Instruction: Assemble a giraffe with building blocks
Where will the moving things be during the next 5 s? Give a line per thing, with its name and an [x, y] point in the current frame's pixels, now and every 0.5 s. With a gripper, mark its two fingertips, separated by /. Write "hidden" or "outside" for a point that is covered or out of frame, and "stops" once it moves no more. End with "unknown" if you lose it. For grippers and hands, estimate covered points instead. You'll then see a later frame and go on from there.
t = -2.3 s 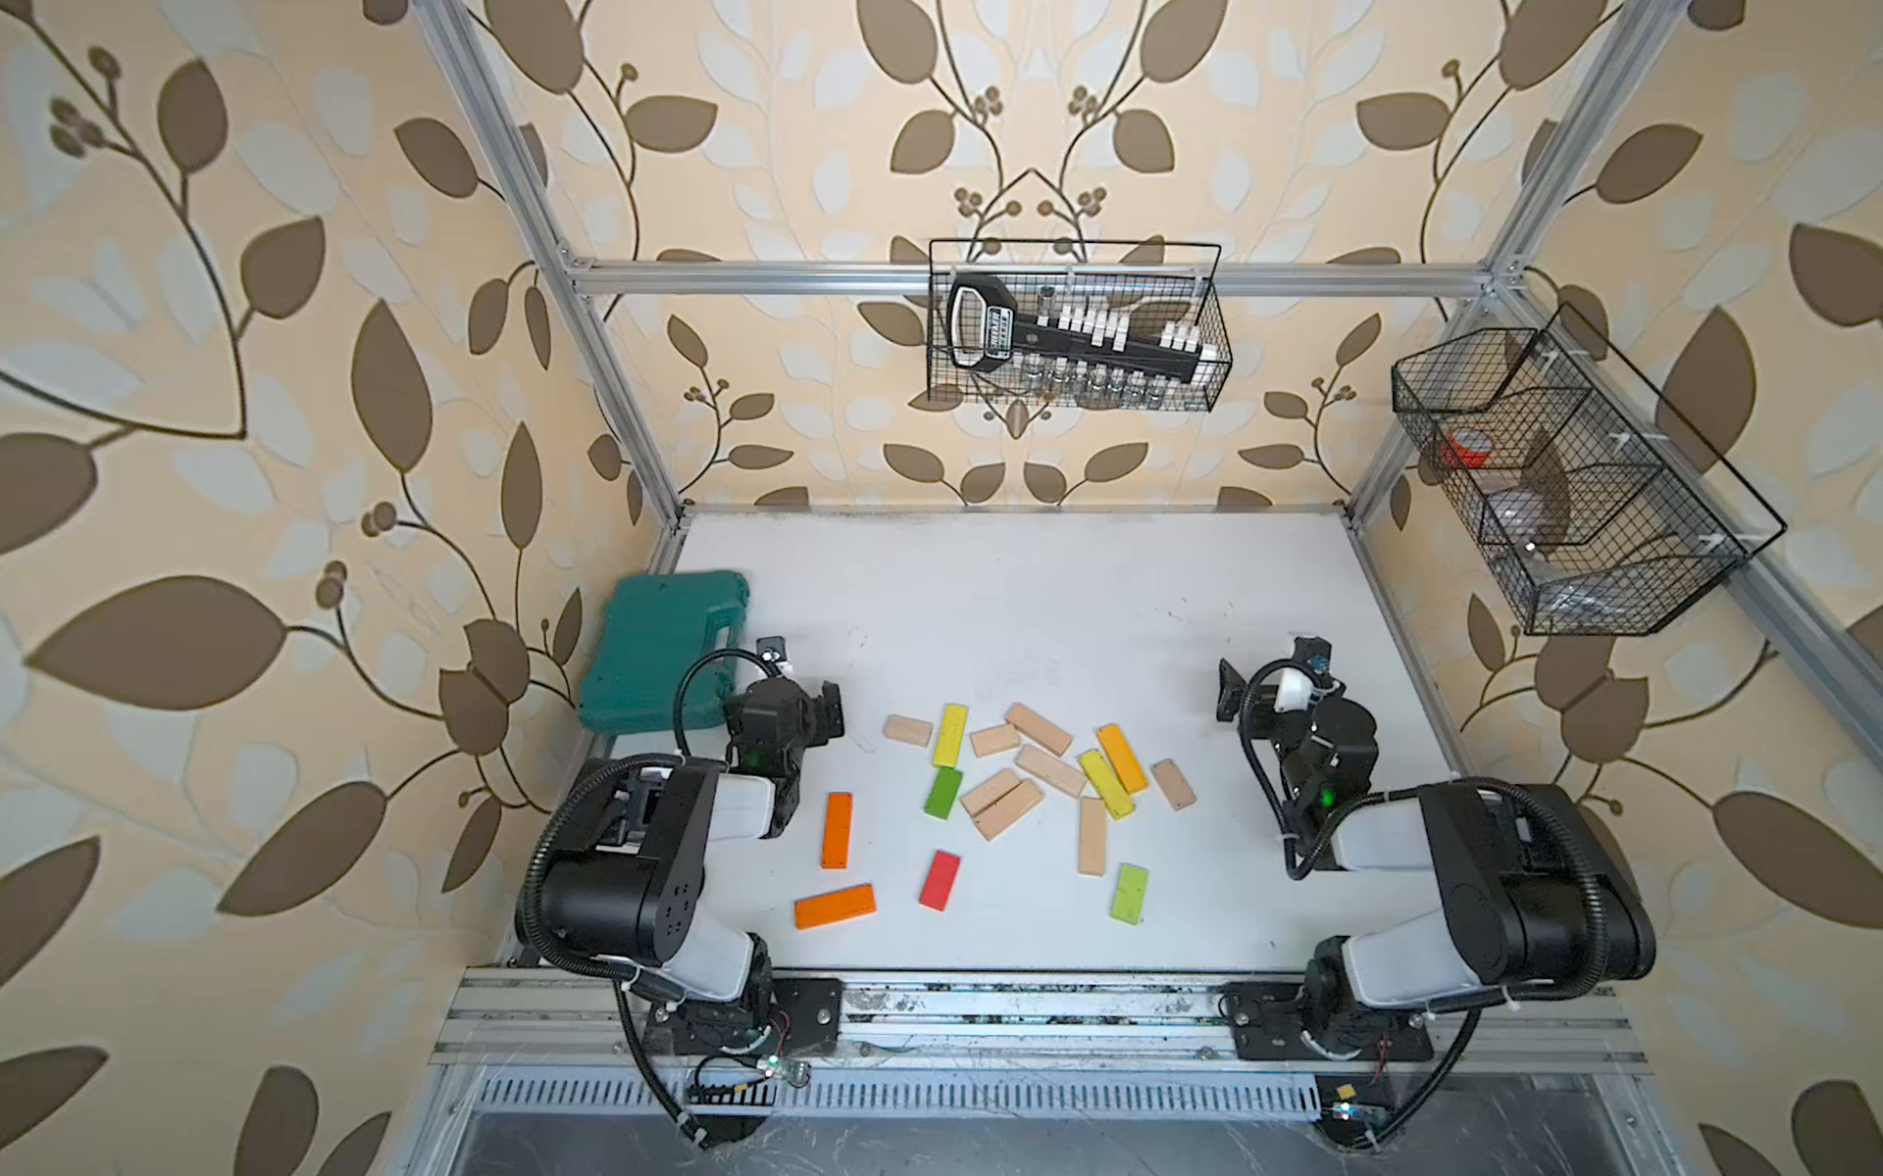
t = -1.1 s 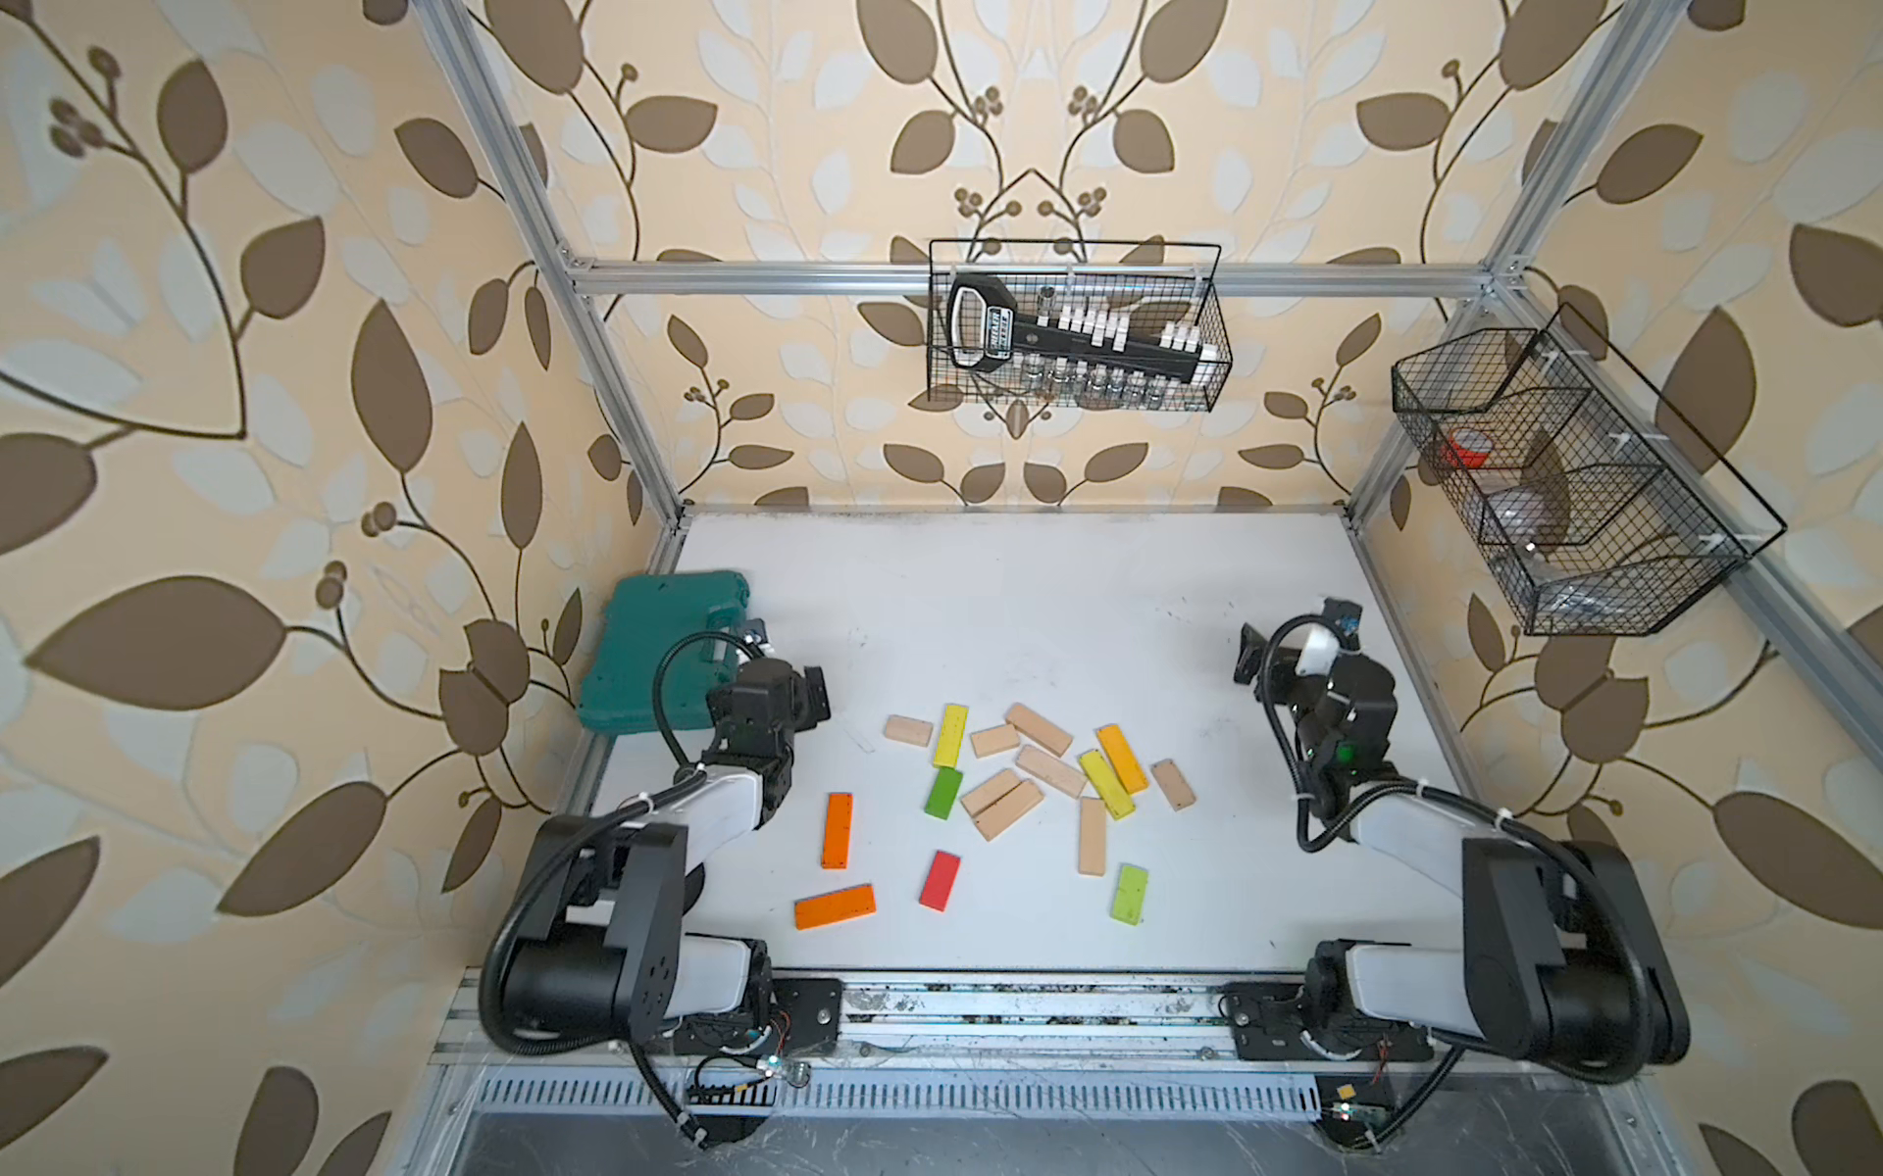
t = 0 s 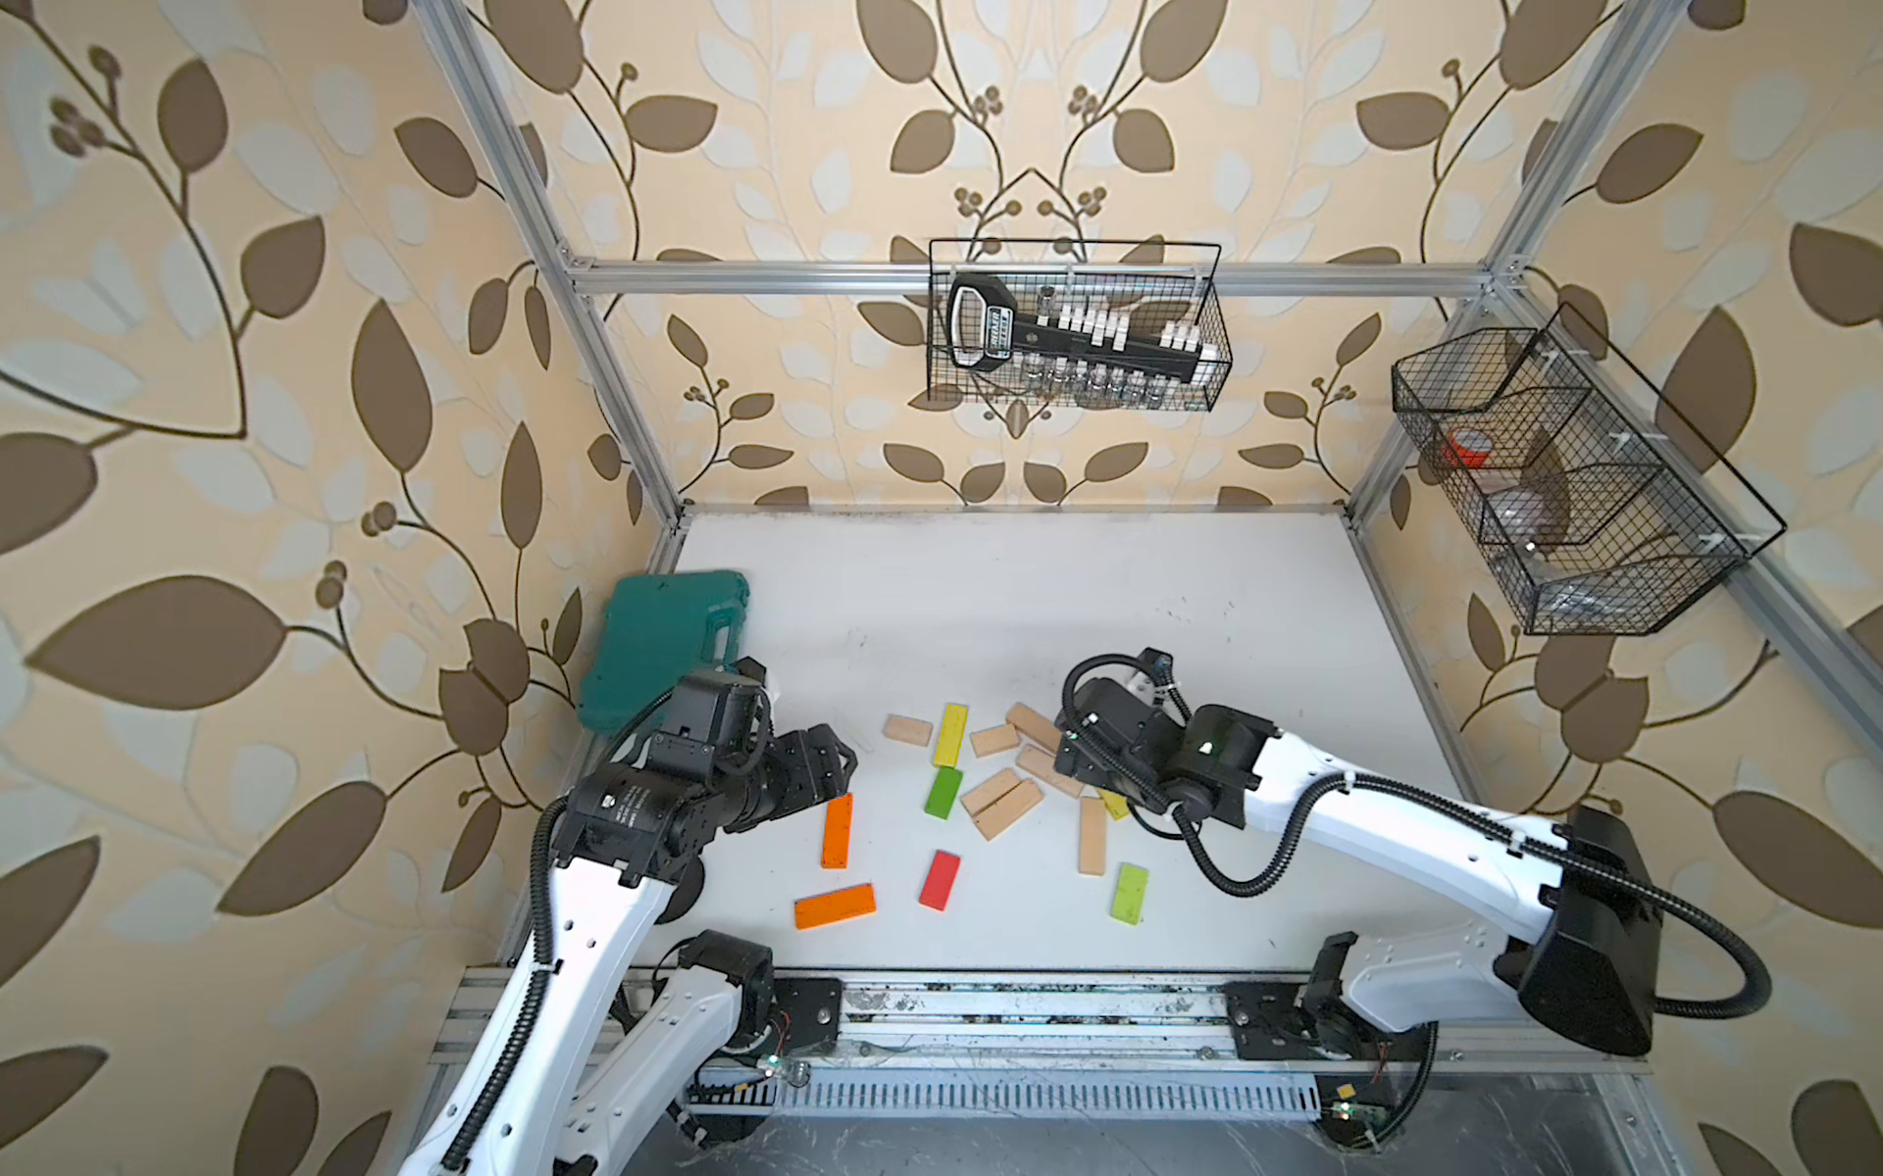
robot's left gripper: [791, 783]/[853, 759] [774, 824]/[837, 798] [760, 840]/[826, 812] [756, 843]/[823, 815] [756, 842]/[823, 814] [753, 842]/[821, 813] [753, 841]/[822, 812] [774, 815]/[840, 787] [885, 753]/[946, 741] [918, 737]/[979, 728] [919, 739]/[981, 731]
robot's right gripper: [1068, 741]/[1141, 765] [984, 794]/[1055, 779] [943, 787]/[1001, 768] [928, 806]/[977, 766] [932, 819]/[966, 767] [929, 811]/[960, 765] [932, 803]/[957, 770] [966, 739]/[1000, 711] [1117, 627]/[1157, 626] [1104, 596]/[1141, 598] [1097, 593]/[1132, 594]

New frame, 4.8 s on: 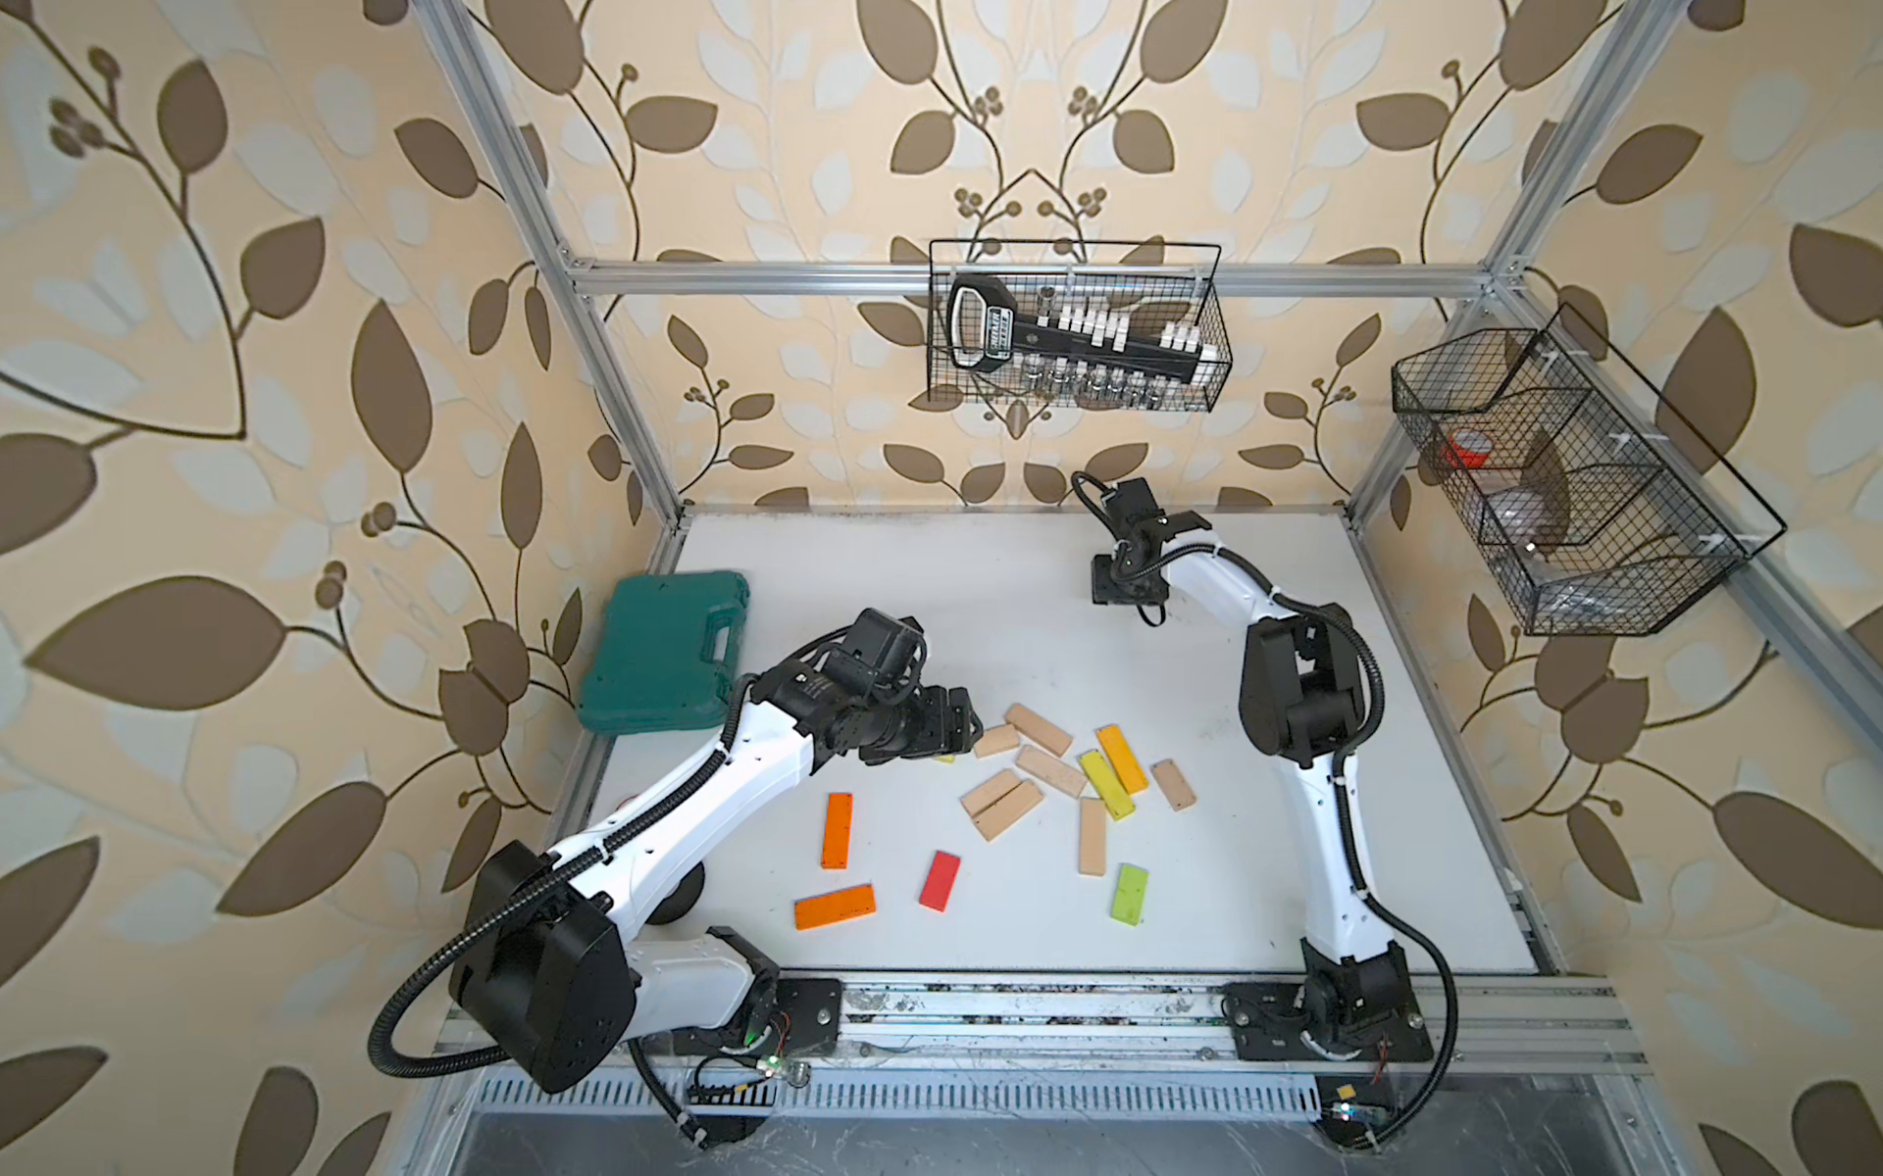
light orange block: [1121, 756] [1121, 756] [1121, 756] [1121, 756] [1121, 756] [1121, 756] hidden hidden [1174, 617] stops
robot's left gripper: [919, 739]/[980, 730] [919, 740]/[981, 731] [910, 739]/[974, 731] [894, 786]/[955, 779] [912, 814]/[975, 813] [928, 814]/[991, 816] [966, 804]/[1027, 811] [973, 803]/[1035, 811] [1015, 772]/[1078, 786] [1006, 748]/[1066, 755] [1010, 747]/[1068, 753]
robot's right gripper: [1099, 592]/[1134, 592] [1094, 593]/[1134, 593] [1083, 575]/[1144, 573] [1097, 691]/[1154, 681] [1105, 745]/[1144, 738] [1106, 760]/[1139, 753] [1114, 770]/[1136, 765] [1163, 713]/[1181, 713] [1174, 622]/[1190, 623] [1154, 622]/[1173, 622] [1157, 633]/[1179, 634]

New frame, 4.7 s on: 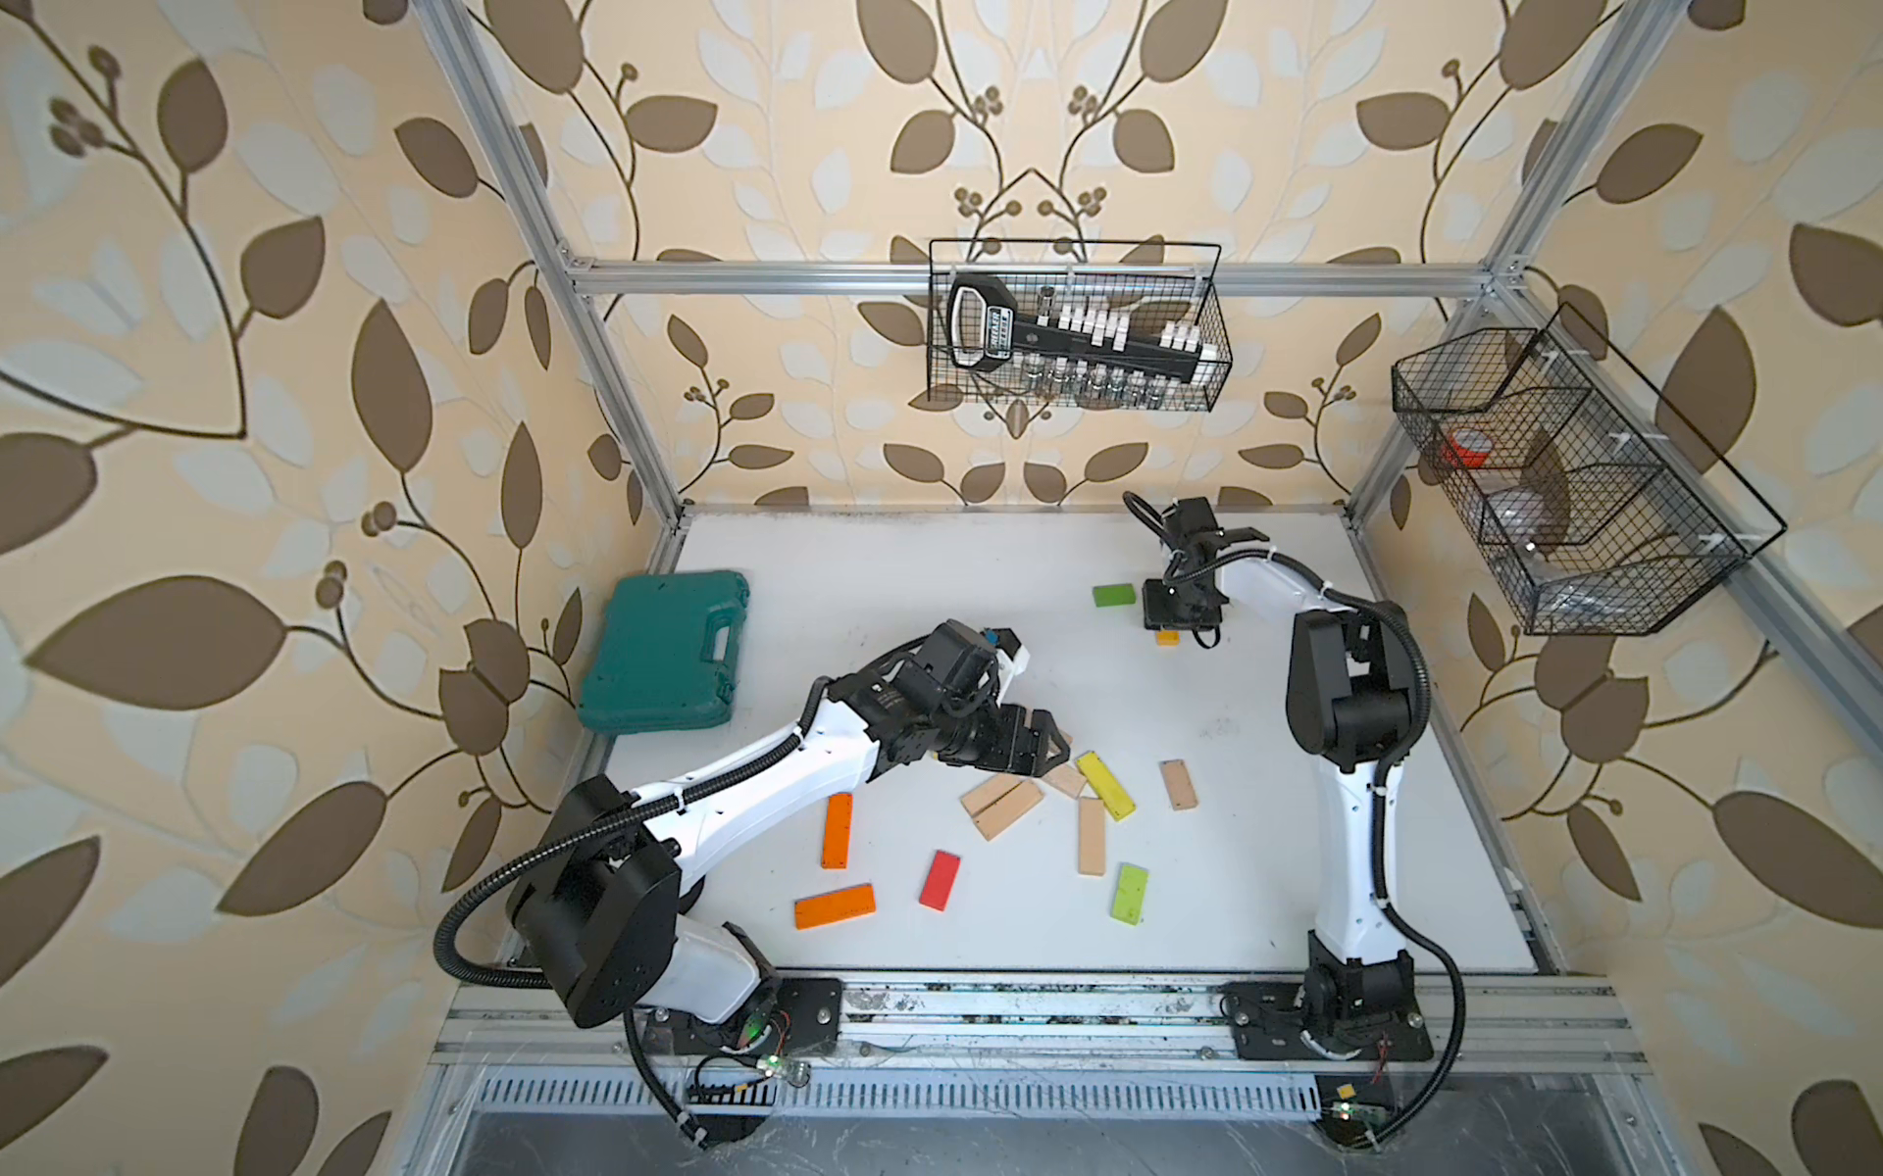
robot's left gripper: [1007, 746]/[1066, 753] [1008, 744]/[1067, 751] [1005, 746]/[1062, 752] [1003, 745]/[1061, 751] [1003, 745]/[1061, 751] [1001, 748]/[1059, 754] [1001, 749]/[1059, 755] [999, 747]/[1057, 753] [999, 747]/[1058, 753] [965, 743]/[1027, 751] [906, 804]/[971, 806]
robot's right gripper: [1147, 623]/[1180, 624] [1159, 631]/[1175, 631] [1145, 622]/[1160, 621] [1137, 618]/[1154, 618] [1135, 619]/[1153, 619] [1136, 619]/[1152, 619] [1137, 620]/[1152, 619] [1137, 622]/[1153, 621] [1129, 622]/[1163, 622] [1128, 596]/[1175, 592] [1085, 762]/[1131, 748]

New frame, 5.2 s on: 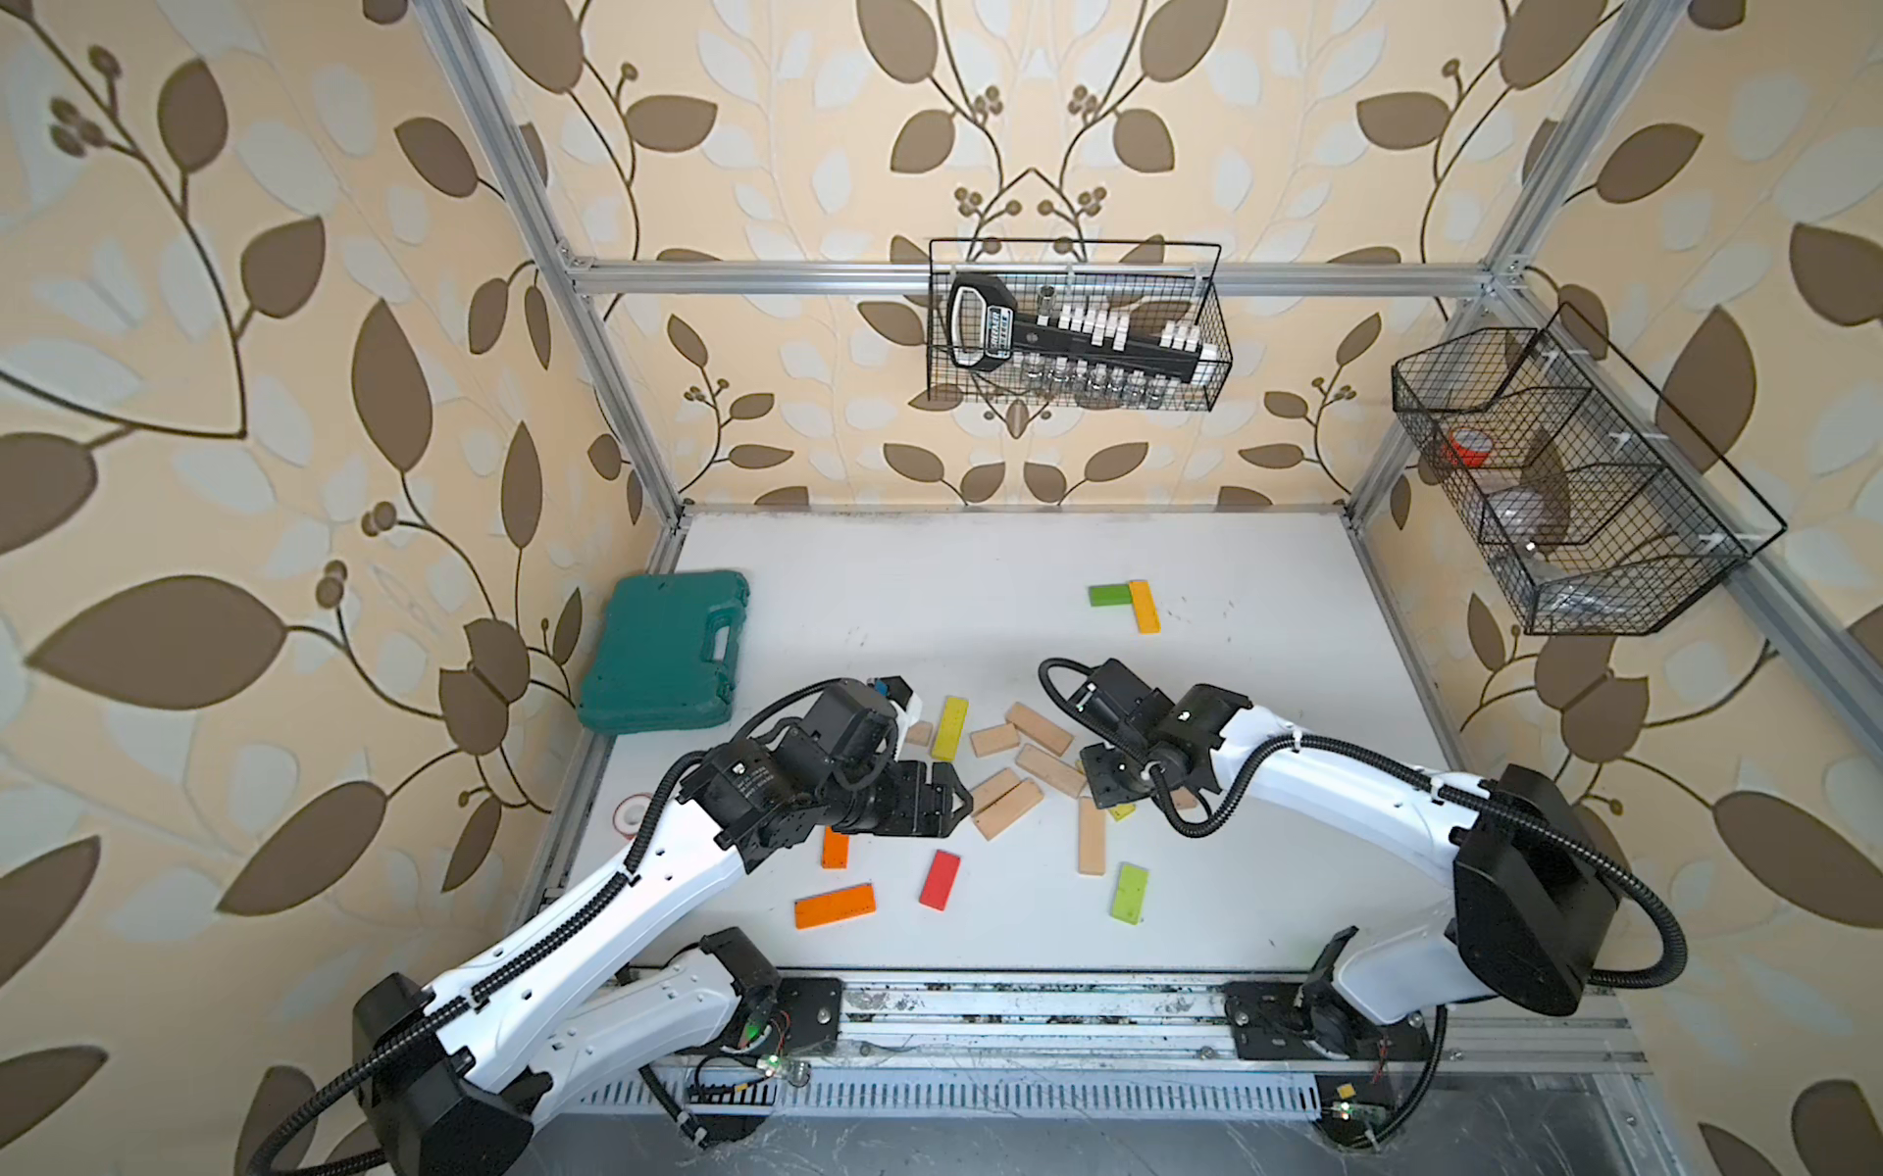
long yellow block: [1106, 782] hidden [1106, 782] [1116, 778] [1158, 746] [1208, 700] [1195, 693] [1167, 677] [1163, 674] [1168, 673] hidden
robot's left gripper: [905, 804]/[970, 805] [914, 809]/[979, 808] [922, 809]/[987, 808] [929, 811]/[994, 811] [933, 810]/[998, 810] [963, 811]/[1027, 811] [1004, 793]/[1065, 794] stops
robot's right gripper: [1091, 784]/[1130, 774] [1088, 799]/[1125, 789] [1095, 793]/[1127, 786] [1103, 785]/[1121, 781] [1147, 751]/[1165, 749] [1199, 692]/[1217, 694] [1190, 705]/[1206, 706] [1155, 681]/[1170, 681] [1141, 673]/[1180, 673] [1158, 689]/[1184, 689] [1163, 684]/[1182, 684]

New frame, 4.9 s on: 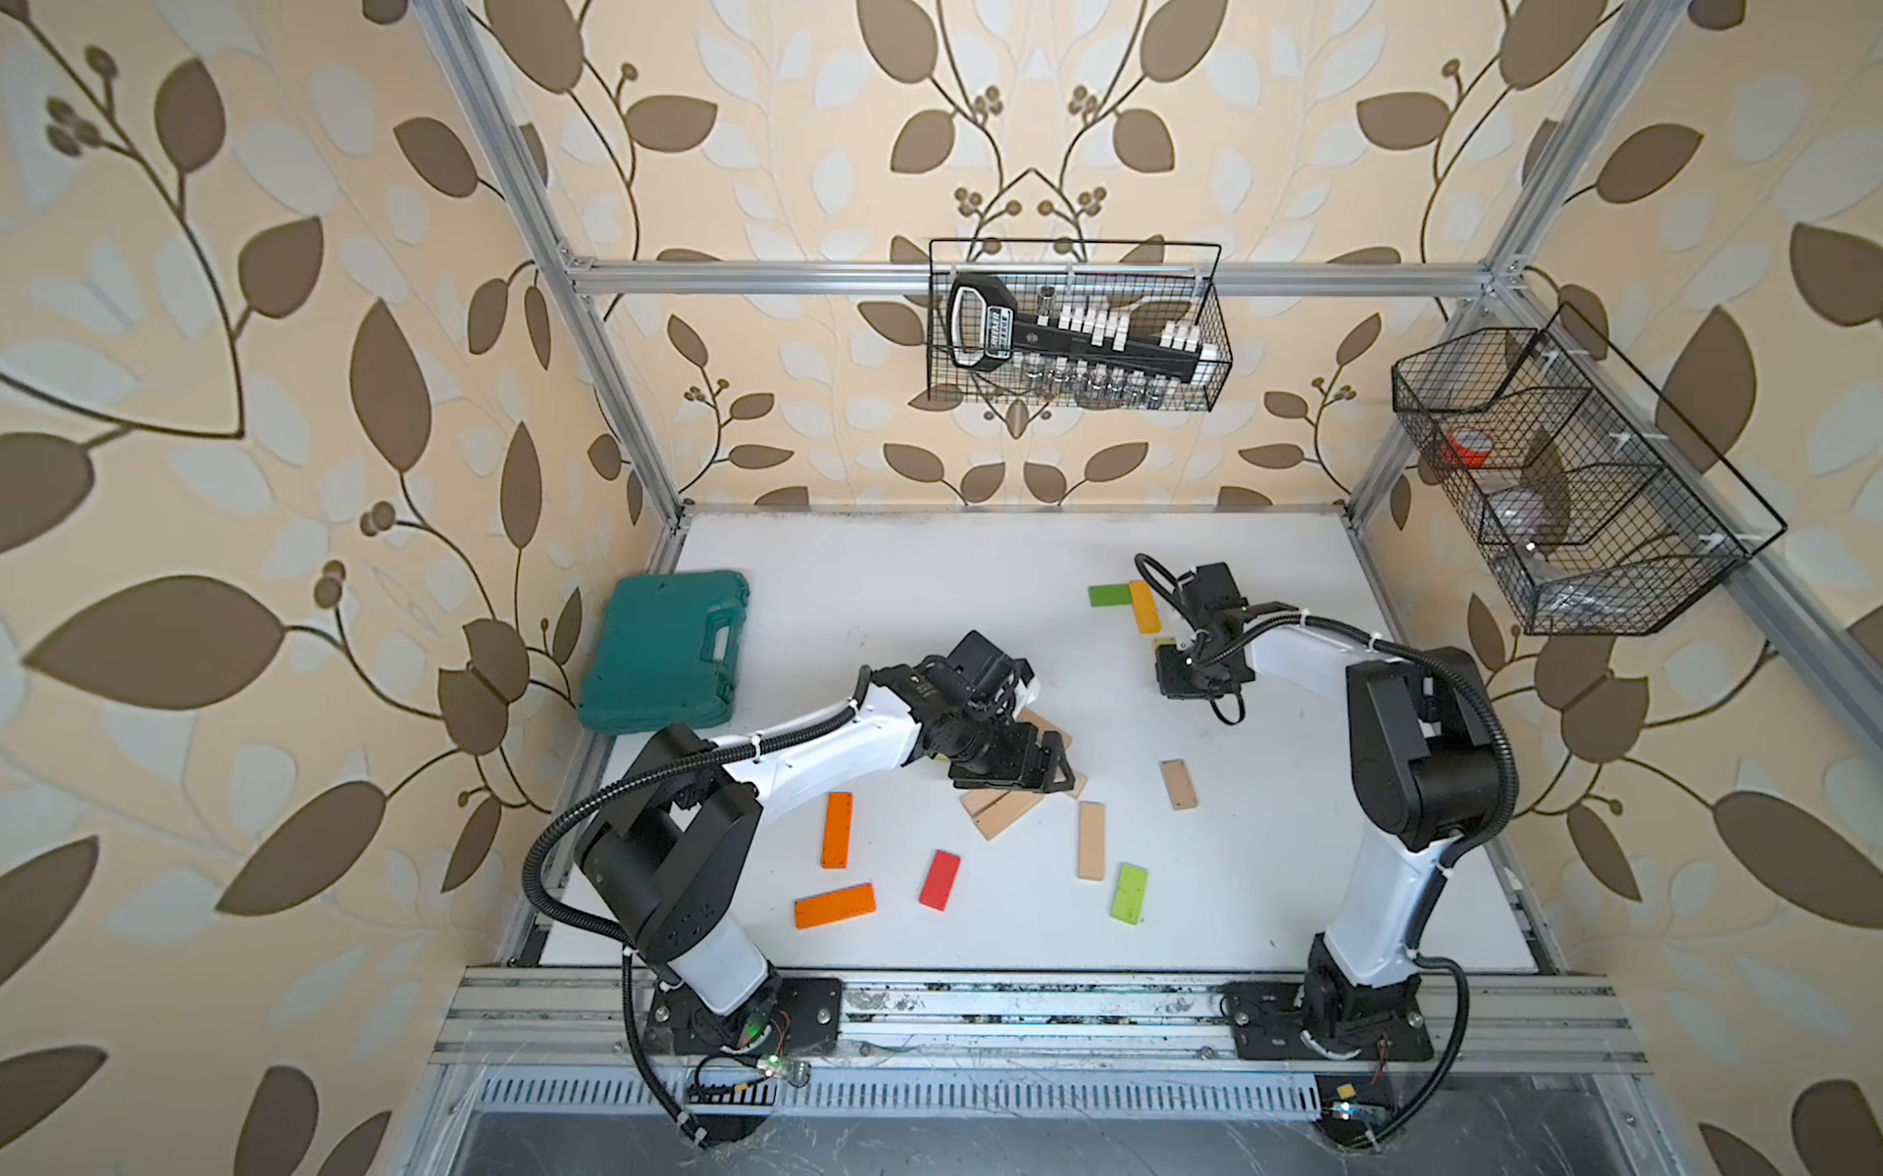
robot's left gripper: [1012, 780]/[1071, 783] [1011, 779]/[1070, 781] [1012, 777]/[1070, 779] [1012, 775]/[1071, 776] [1011, 773]/[1070, 775] [1002, 773]/[1062, 776] [931, 794]/[998, 796] [898, 820]/[967, 815] [908, 825]/[979, 819] stops
robot's right gripper: [1164, 687]/[1183, 687] [1160, 681]/[1177, 681] [1156, 678]/[1172, 678] [1152, 676]/[1169, 676] [1145, 676]/[1172, 675] [1134, 659]/[1182, 658] [1065, 694]/[1111, 678] [1053, 781]/[1091, 761] [1049, 791]/[1084, 771] stops

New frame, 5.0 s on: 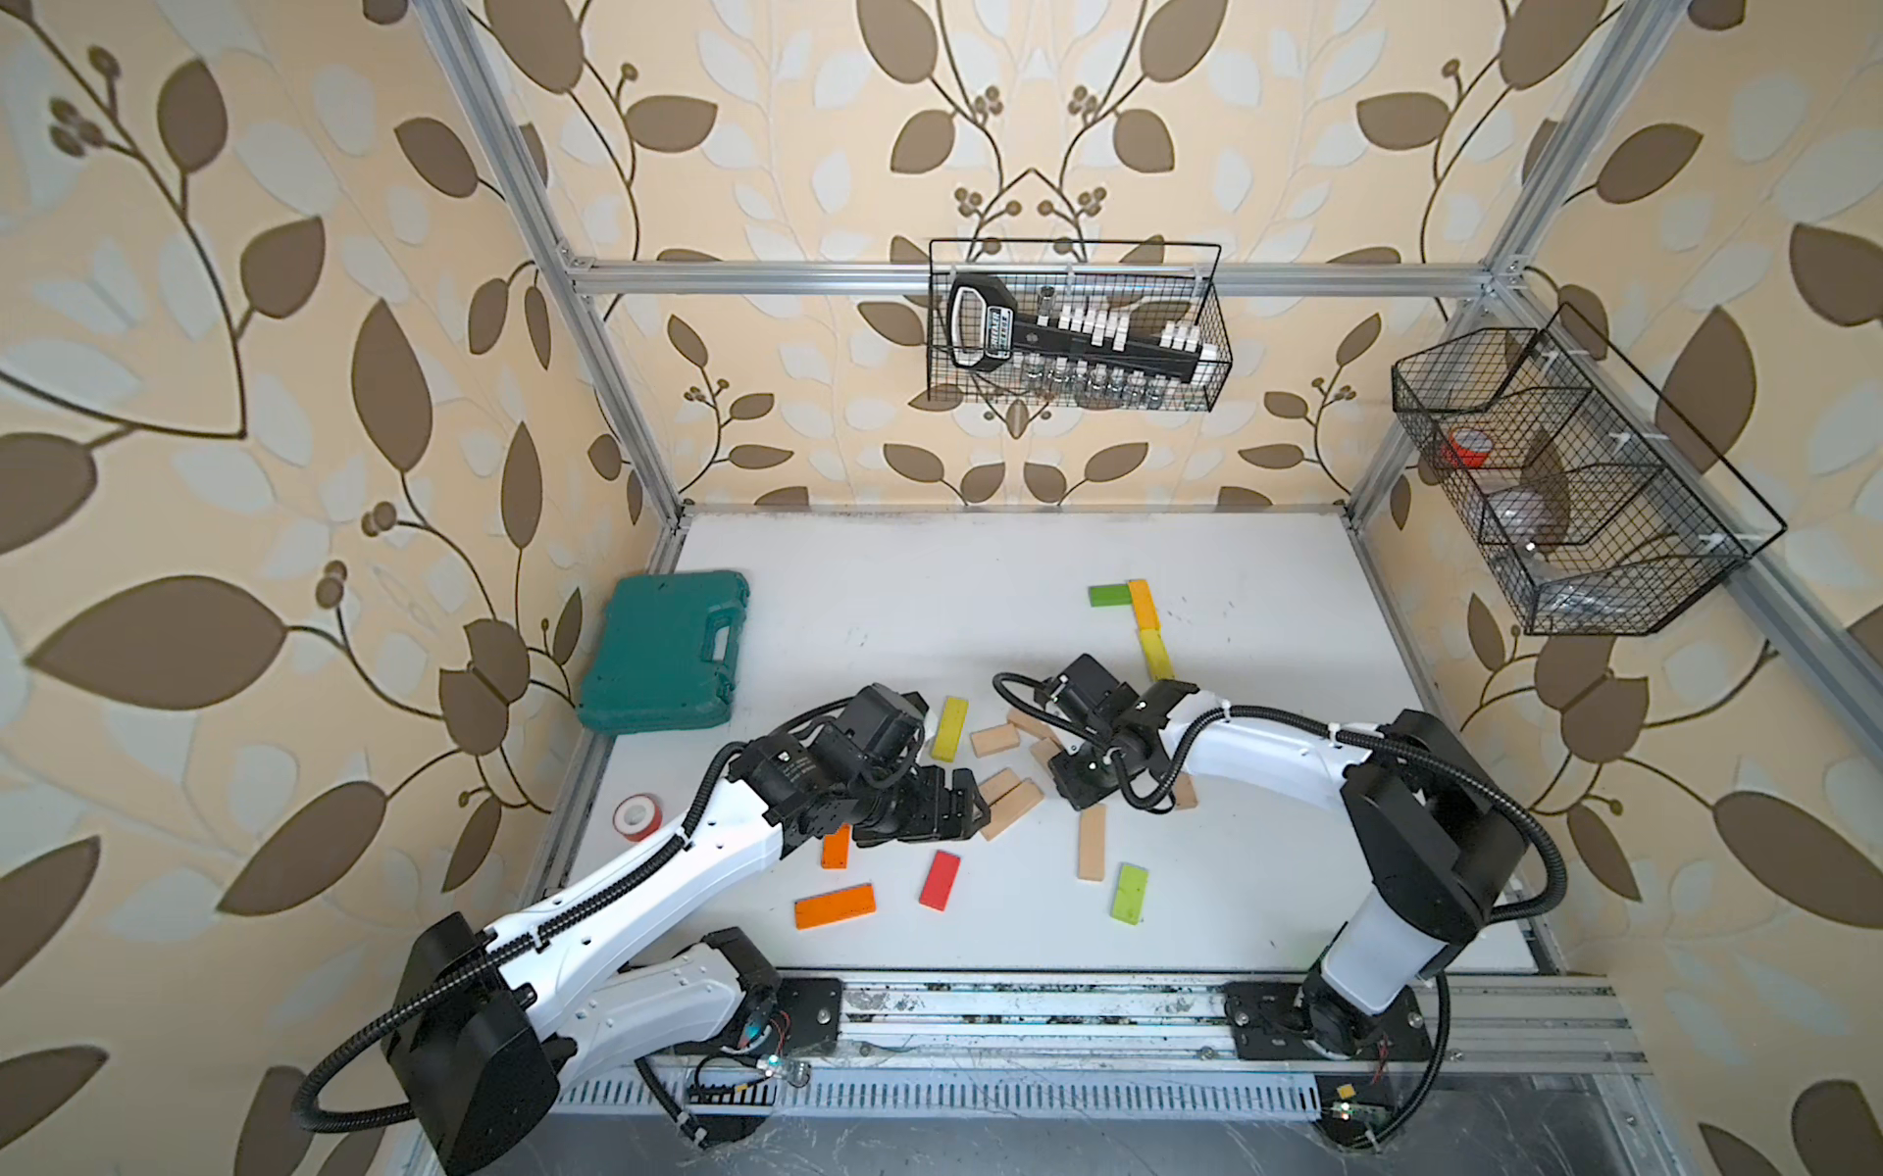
long plain wooden block: [1062, 767] [1128, 706] [1181, 715] hidden hidden hidden hidden hidden hidden hidden hidden
robot's left gripper: [918, 823]/[987, 817] [925, 812]/[993, 806] [963, 785]/[1029, 778] [981, 783]/[1046, 777] [987, 782]/[1051, 778] stops
robot's right gripper: [1062, 790]/[1077, 782] [1105, 740]/[1120, 734] [1195, 741]/[1211, 742] [1185, 755]/[1201, 757] [1153, 765]/[1169, 765] [1177, 753]/[1194, 755] [1170, 745]/[1203, 746] [1178, 744]/[1195, 744] [1172, 736]/[1189, 736] stops

